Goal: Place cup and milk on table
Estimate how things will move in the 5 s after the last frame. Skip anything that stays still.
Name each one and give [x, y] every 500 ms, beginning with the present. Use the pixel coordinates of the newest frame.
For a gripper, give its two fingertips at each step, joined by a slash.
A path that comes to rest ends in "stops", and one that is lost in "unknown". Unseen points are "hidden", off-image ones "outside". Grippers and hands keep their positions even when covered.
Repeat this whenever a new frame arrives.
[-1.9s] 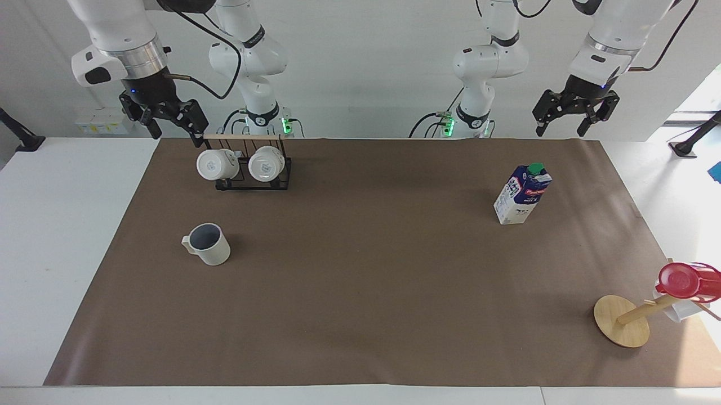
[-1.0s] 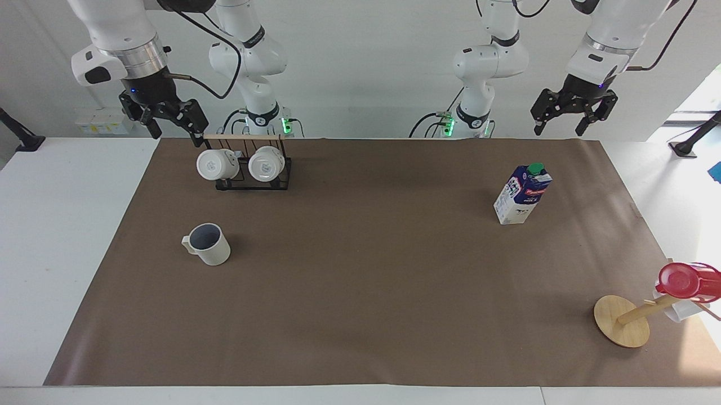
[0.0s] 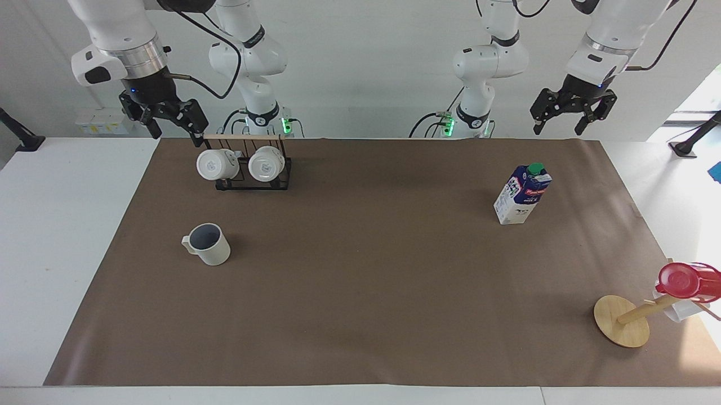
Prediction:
robot's left gripper: [539, 132]/[578, 132] [537, 131]/[576, 132] [528, 130]/[567, 132] [528, 130]/[568, 132] [531, 130]/[570, 132] [531, 130]/[570, 132] [524, 144]/[561, 145] [519, 158]/[554, 160] [520, 167]/[554, 168] stops
robot's right gripper: [159, 136]/[198, 144] [158, 136]/[197, 144] [159, 137]/[198, 144] [157, 145]/[197, 150] [160, 165]/[200, 170] [175, 193]/[212, 196] [184, 221]/[219, 223] [193, 234]/[227, 236] [202, 239]/[233, 240] [215, 242]/[226, 243] [226, 245]/[228, 245]

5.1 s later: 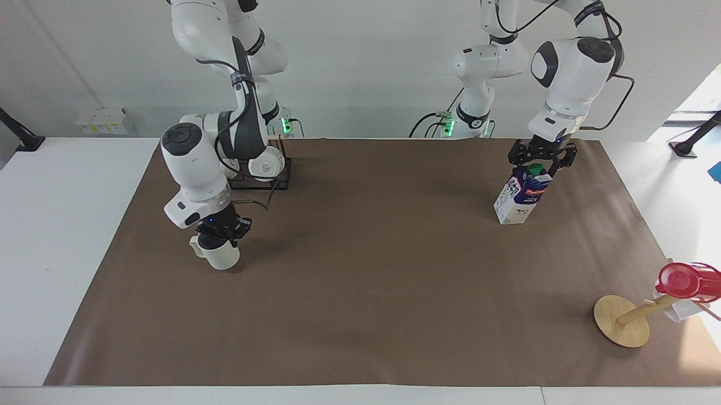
white mug with dark interior: [217, 249] [273, 241] [329, 223] [370, 215] [388, 210] stops
blue and white milk carton: [522, 195] [522, 195] [524, 195] [527, 192] [523, 183] [504, 177] [493, 175] [473, 173] [457, 181] [448, 192] [445, 197]
robot's left gripper: [517, 174]/[550, 175] [519, 176]/[551, 178] [525, 178]/[548, 180] [530, 177]/[547, 179] [527, 164]/[545, 165] [508, 156]/[524, 157] [498, 156]/[514, 156] [478, 152]/[494, 152] [456, 162]/[472, 161] [448, 180]/[462, 179] [447, 184]/[461, 183]
robot's right gripper: [232, 245]/[233, 245] [287, 237]/[289, 237] [345, 216]/[347, 216] [386, 211]/[388, 211] [403, 207]/[404, 207] [401, 205]/[408, 204] [385, 198]/[414, 197] [321, 182]/[356, 184] [254, 182]/[291, 184] [213, 163]/[252, 166] [207, 153]/[246, 156]

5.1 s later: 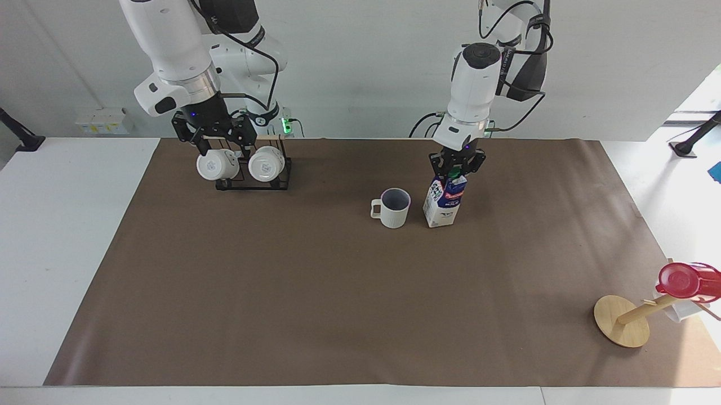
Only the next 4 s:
robot's left gripper: [444, 185]/[458, 183] [436, 183]/[450, 181] [438, 184]/[451, 183] [434, 184]/[455, 182] [433, 168]/[466, 164] [473, 132]/[511, 129] [520, 125]/[560, 123] [530, 124]/[568, 122] [533, 124]/[571, 122]
robot's right gripper: [206, 153]/[246, 156] [203, 153]/[243, 156] [199, 153]/[238, 157] [194, 153]/[233, 157] [194, 153]/[233, 157] [194, 153]/[233, 157] [194, 153]/[233, 157] [182, 153]/[220, 159] [184, 153]/[222, 158]

